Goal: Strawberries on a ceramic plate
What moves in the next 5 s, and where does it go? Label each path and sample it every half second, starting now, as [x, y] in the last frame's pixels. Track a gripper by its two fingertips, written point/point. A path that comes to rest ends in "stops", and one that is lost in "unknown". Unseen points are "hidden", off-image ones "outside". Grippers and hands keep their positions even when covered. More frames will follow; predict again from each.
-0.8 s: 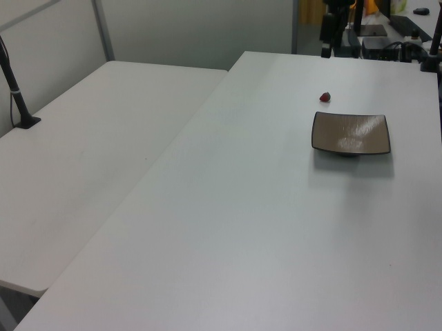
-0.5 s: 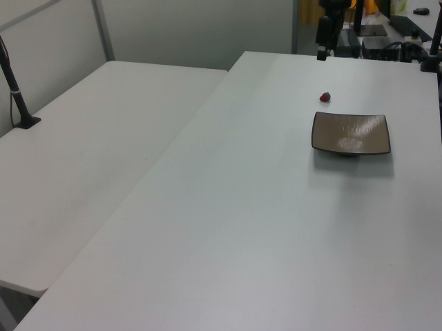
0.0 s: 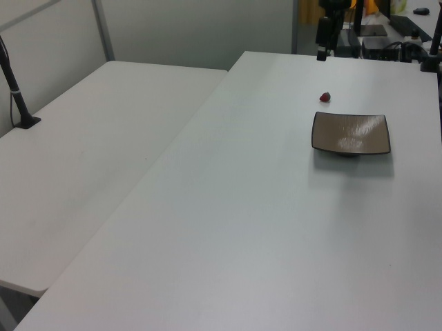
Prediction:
red strawberry: [325, 97] [325, 97] [325, 97] [325, 97] [325, 97] [325, 97] [325, 97] [325, 97] [325, 97] [326, 94] [329, 80]
gripper: [331, 51]/[322, 61] [330, 52]/[323, 63] [328, 51]/[326, 62] [329, 49]/[324, 59] [325, 55]/[318, 65] [322, 67]/[318, 79] [320, 75]/[317, 88] [324, 87]/[323, 99] [328, 95]/[328, 102] [328, 97]/[329, 101] [332, 81]/[333, 86]

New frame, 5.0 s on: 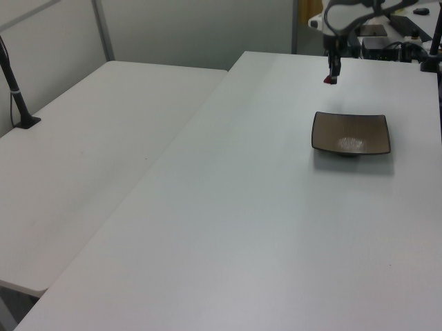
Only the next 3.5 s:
red strawberry: [329, 79] [338, 71] [349, 76] [357, 100] [354, 125] [350, 139] stops
gripper: [332, 81]/[333, 85] [340, 69]/[342, 73] [354, 73]/[358, 76] [363, 101]/[367, 104] [356, 127]/[359, 131] [348, 132]/[351, 142] [329, 99]/[330, 111] [339, 56]/[337, 67]

